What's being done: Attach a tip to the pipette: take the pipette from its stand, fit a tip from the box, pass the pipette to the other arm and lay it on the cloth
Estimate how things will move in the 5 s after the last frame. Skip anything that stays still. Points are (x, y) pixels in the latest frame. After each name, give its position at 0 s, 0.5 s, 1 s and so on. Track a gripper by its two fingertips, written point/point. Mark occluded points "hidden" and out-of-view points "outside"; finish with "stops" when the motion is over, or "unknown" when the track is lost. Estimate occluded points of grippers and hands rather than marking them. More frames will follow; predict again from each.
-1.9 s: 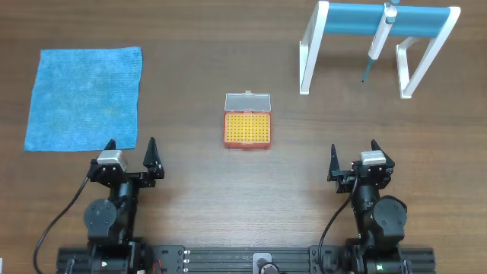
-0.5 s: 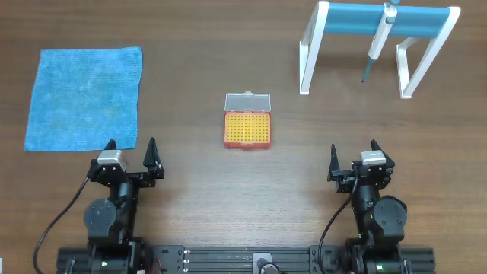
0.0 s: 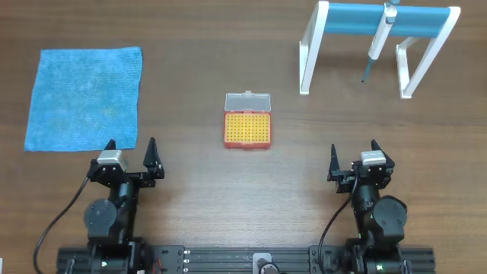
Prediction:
right gripper: (333, 144)/(373, 139) (333, 144)/(373, 139) (340, 134)/(381, 132) (346, 124)/(389, 125) (348, 95)/(390, 97) (350, 66)/(392, 69) (352, 43)/(393, 46) (353, 39)/(394, 43) (350, 39)/(392, 41) (356, 38)/(388, 40) (368, 37)/(382, 38)

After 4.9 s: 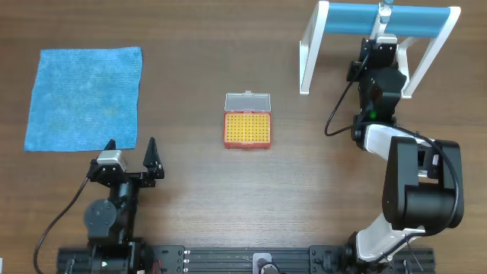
white and blue pipette: (377, 36) (380, 33) (348, 35) (294, 68) (258, 99) (244, 106) (251, 95) (250, 87) stops
right gripper: (368, 37)/(382, 39) (370, 34)/(384, 37) (338, 39)/(353, 39) (279, 69)/(291, 63) (242, 100)/(252, 91) (227, 108)/(237, 99) (231, 99)/(241, 91) (229, 93)/(239, 84) stops

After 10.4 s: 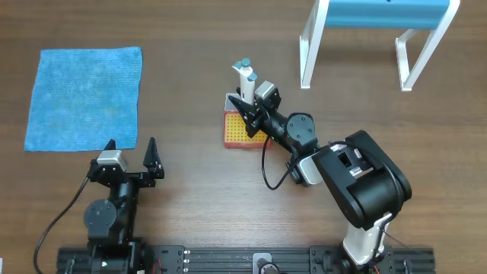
white and blue pipette: (247, 88) (249, 92) (249, 91) (248, 91) (247, 92) (245, 93) (247, 91) (245, 91) (247, 96) (243, 96) (246, 100)
right gripper: (228, 96)/(237, 88) (231, 100)/(239, 92) (230, 99)/(239, 91) (230, 99)/(238, 91) (228, 100)/(237, 92) (226, 101)/(236, 93) (228, 100)/(237, 93) (228, 100)/(237, 92) (230, 103)/(238, 94) (226, 103)/(235, 94) (229, 107)/(238, 99)

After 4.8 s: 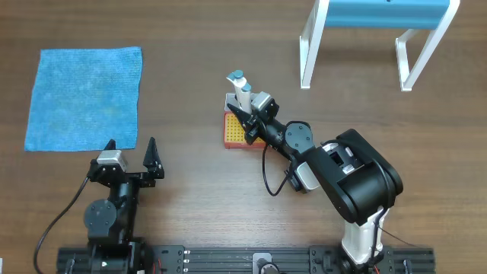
white and blue pipette: (244, 97) (248, 104) (250, 100) (254, 113) (256, 105) (251, 109) (247, 113) (243, 117) (235, 123) (235, 121) (220, 113)
yellow pipette tip: hidden hidden hidden hidden (248, 157) (245, 167) (241, 178) (238, 189) (233, 196) (234, 194) (229, 186)
left gripper: (113, 139)/(152, 137) (113, 139)/(152, 137) (113, 139)/(152, 137) (113, 139)/(152, 137) (113, 139)/(152, 137) (142, 126)/(171, 127) (171, 113)/(191, 118) (200, 100)/(210, 108) (231, 93)/(245, 105) (244, 98)/(249, 105) (226, 92)/(232, 94)
right gripper: (228, 104)/(236, 96) (231, 110)/(240, 103) (230, 104)/(240, 95) (229, 114)/(239, 107) (227, 121)/(234, 110) (223, 126)/(230, 117) (220, 132)/(225, 124) (216, 137)/(221, 131) (208, 146)/(213, 138) (208, 147)/(213, 137) (212, 144)/(221, 131)

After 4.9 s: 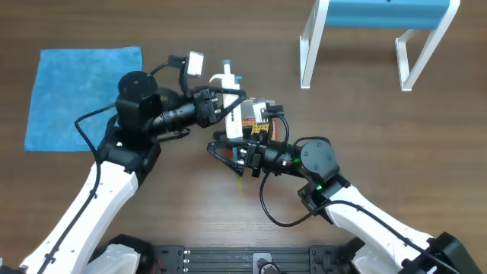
white and blue pipette: (233, 114) (168, 110) (104, 107) (77, 82) (77, 83) (85, 83) (92, 89) stops
yellow pipette tip: (240, 186) (185, 186) (123, 183) (75, 126) hidden hidden hidden hidden hidden (81, 138) (80, 139)
blue cloth: (84, 100) (84, 100) (84, 100) (84, 100) (84, 100) (89, 97) (98, 95) stops
left gripper: (241, 93)/(246, 94) (167, 89)/(176, 91) (93, 81)/(106, 81) (72, 72)/(83, 72) (73, 73)/(85, 73) (81, 72)/(93, 73) (81, 73)/(106, 76) (75, 87)/(112, 92) (68, 104)/(115, 112) (78, 141)/(129, 136) (97, 149)/(142, 145)
right gripper: (207, 149)/(214, 135) (234, 124)/(248, 115) (259, 101)/(282, 98) (310, 87)/(347, 82) (340, 79)/(382, 83) (344, 76)/(387, 82) (338, 72)/(381, 79) (344, 69)/(392, 76) (353, 67)/(406, 72) (355, 87)/(411, 88) (358, 129)/(412, 127)

